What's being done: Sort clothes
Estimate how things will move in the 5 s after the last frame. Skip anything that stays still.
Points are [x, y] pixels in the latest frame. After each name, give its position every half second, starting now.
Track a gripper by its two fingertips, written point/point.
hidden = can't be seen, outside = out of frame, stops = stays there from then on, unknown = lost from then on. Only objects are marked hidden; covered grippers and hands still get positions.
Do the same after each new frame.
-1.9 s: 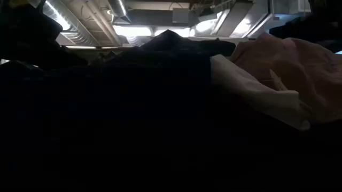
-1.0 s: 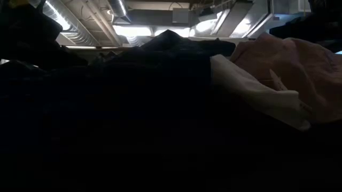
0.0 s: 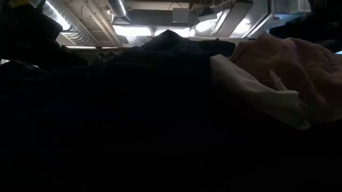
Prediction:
robot's left gripper: [87, 63]/[87, 63] [87, 63]/[87, 63] [93, 56]/[93, 56] [93, 27]/[92, 27] outside [141, 2]/[141, 1] [153, 24]/[154, 22] [131, 52]/[135, 47] [137, 86]/[142, 87] [137, 112]/[139, 116] [148, 93]/[148, 94]
robot's right gripper: [271, 21]/[269, 22] [271, 21]/[269, 22] [271, 21]/[269, 22] [269, 10]/[268, 11] [271, 7]/[269, 8] outside outside outside outside outside outside

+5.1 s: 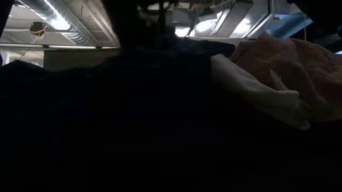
dark plaid garment: [135, 66] [137, 55] [140, 43] [137, 35] [115, 34] [97, 36] [101, 43] [95, 55] [90, 62] stops
robot's left gripper: [153, 82]/[153, 82] [174, 25]/[175, 25] outside outside outside outside outside [126, 39]/[126, 39] [114, 61]/[116, 63] [122, 37]/[128, 38] [113, 22]/[119, 16]

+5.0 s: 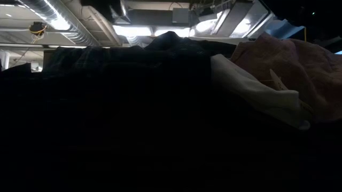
dark plaid garment: [90, 63] [90, 63] [90, 64] [93, 61] [102, 48] [111, 35] [102, 29] [98, 31] [103, 39] [113, 37] [101, 49]
robot's left gripper: [113, 22]/[119, 16] [68, 47]/[77, 46] [71, 68]/[79, 71] [86, 74]/[88, 76] [103, 61]/[103, 61] [121, 4]/[121, 4] outside outside [110, 14]/[114, 14] outside [91, 25]/[97, 24]

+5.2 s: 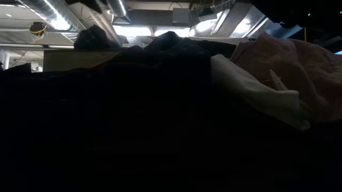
dark plaid garment: [97, 53] [97, 62] [97, 67] [97, 67] [97, 67] [97, 67] [97, 67] hidden hidden hidden hidden
dark navy garment: [118, 90] [118, 90] [118, 90] [118, 90] [117, 91] [117, 93] [122, 83] [134, 58] [143, 40] [133, 38] [122, 36]
robot's left gripper: [101, 14]/[106, 7] [128, 12]/[131, 2] [134, 52]/[133, 46] [156, 54]/[155, 50] [142, 80]/[142, 83] [140, 111]/[140, 113] [154, 47]/[154, 47] outside outside outside outside

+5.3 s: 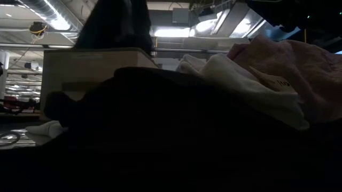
white sock: [197, 71] [197, 71] [197, 71] [197, 71] [197, 71] [197, 71] [197, 71] [197, 71] [196, 71] [191, 71] [192, 44]
robot's left gripper: outside [116, 36]/[117, 36] [110, 70]/[111, 70] [112, 48]/[117, 47] [136, 6]/outside [136, 14]/[136, 8] [131, 14]/[130, 7] [131, 14]/[130, 7] [131, 16]/[130, 10] stops
robot's right gripper: outside outside outside outside [229, 8]/[227, 6] outside outside [219, 7]/[205, 15] [191, 81]/[181, 83] [185, 66]/[184, 66] [196, 7]/[196, 7]

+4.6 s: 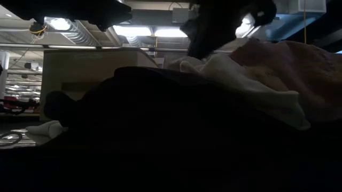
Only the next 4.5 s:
white sock: [190, 70] [199, 41] [225, 29] hidden hidden hidden hidden hidden hidden hidden
robot's right gripper: [187, 52]/[187, 52] outside outside [230, 22]/[230, 21] [221, 34]/[221, 31] [199, 27]/[194, 29] [174, 52]/[162, 55] [169, 61]/[156, 64] [229, 24]/[197, 36] [221, 49]/[204, 50]

